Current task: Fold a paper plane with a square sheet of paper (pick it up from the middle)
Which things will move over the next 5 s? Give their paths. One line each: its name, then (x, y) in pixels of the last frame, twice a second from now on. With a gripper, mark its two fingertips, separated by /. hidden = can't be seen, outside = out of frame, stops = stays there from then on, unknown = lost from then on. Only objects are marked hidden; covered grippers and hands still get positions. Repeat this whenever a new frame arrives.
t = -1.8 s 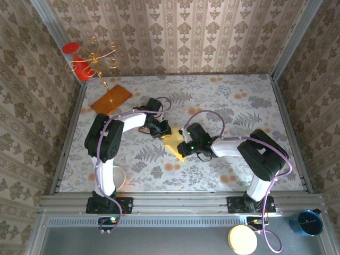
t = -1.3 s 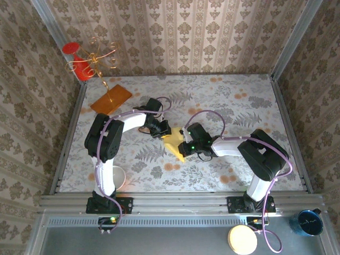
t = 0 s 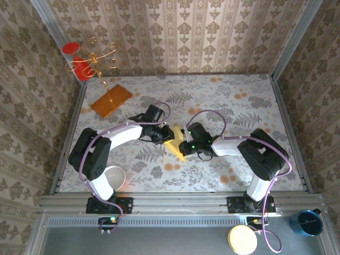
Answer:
robot's left gripper: (171, 140)/(173, 139) (174, 146)/(175, 145) (172, 148)/(173, 148) stops
robot's right gripper: (181, 147)/(181, 147) (181, 147)/(181, 147) (181, 147)/(181, 147) (180, 147)/(181, 146) (184, 141)/(190, 141) (181, 150)/(182, 150) (178, 155)/(179, 154) (179, 155)/(180, 155) (180, 156)/(181, 156) (186, 162)/(187, 162) (182, 155)/(184, 155)

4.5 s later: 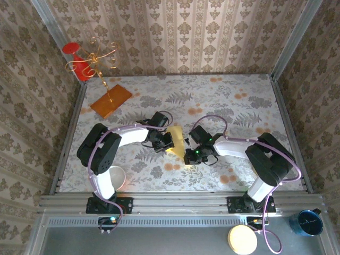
robot's left gripper: (171, 149)/(172, 148) (171, 149)/(172, 148) (172, 148)/(172, 148) (176, 147)/(176, 147) (174, 150)/(175, 149) (160, 139)/(160, 139) (164, 136)/(165, 135) (173, 147)/(173, 146) (173, 147)/(174, 147) (173, 147)/(174, 146) (166, 143)/(167, 142)
robot's right gripper: (186, 162)/(187, 162) (182, 155)/(184, 155) (180, 155)/(181, 155) (180, 155)/(181, 155) (181, 156)/(181, 156) (181, 156)/(182, 156) (178, 148)/(181, 148) (182, 152)/(184, 152) (182, 153)/(184, 153) stops

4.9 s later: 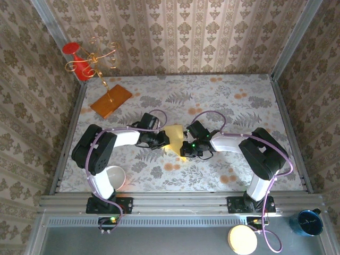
robot's left gripper: (168, 144)/(169, 143) (157, 137)/(158, 136) (161, 147)/(166, 144) (165, 148)/(170, 143) (168, 146)/(171, 143) (171, 142)/(173, 140) (170, 141)/(170, 141) (169, 136)/(170, 136) (169, 138)/(169, 138) (169, 138)/(169, 138) (166, 141)/(168, 138)
robot's right gripper: (182, 155)/(183, 155) (183, 154)/(185, 154) (180, 149)/(184, 150) (182, 148)/(186, 149) (182, 148)/(185, 148) (183, 147)/(186, 148) (186, 141)/(190, 141) (179, 151)/(184, 148) (177, 149)/(182, 147) stops

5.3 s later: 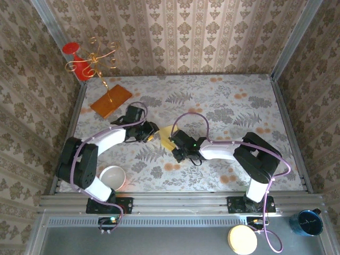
robot's left gripper: (153, 136)/(158, 131) (157, 141)/(162, 137) (166, 141)/(171, 138) (166, 143)/(172, 139) (166, 143)/(169, 141) (167, 139)/(168, 138) (166, 138)/(168, 137) (167, 138)/(167, 138) (170, 132)/(170, 132) stops
robot's right gripper: (178, 151)/(179, 150) (177, 151)/(179, 150) (177, 151)/(179, 150) (176, 151)/(179, 150) (176, 150)/(179, 149) (177, 150)/(180, 148) (177, 149)/(181, 148) (178, 149)/(182, 147) (178, 147)/(184, 144) (177, 148)/(182, 145) (176, 145)/(180, 143)

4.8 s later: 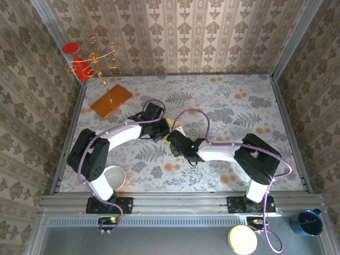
yellow paper sheet: (173, 134) (172, 136) (170, 140) (170, 141) stops
robot's left gripper: (169, 133)/(169, 133) (168, 133)/(169, 132) (149, 132)/(154, 127) (154, 141)/(159, 137) (165, 143)/(170, 139) (167, 144)/(173, 140) (166, 145)/(173, 142) stops
robot's right gripper: (175, 145)/(180, 142) (178, 144)/(179, 143) (178, 149)/(178, 149) (177, 149)/(177, 149) (178, 150)/(178, 150) (178, 149)/(178, 149) (176, 149)/(179, 149) (180, 150)/(183, 149) (179, 152)/(182, 152) stops

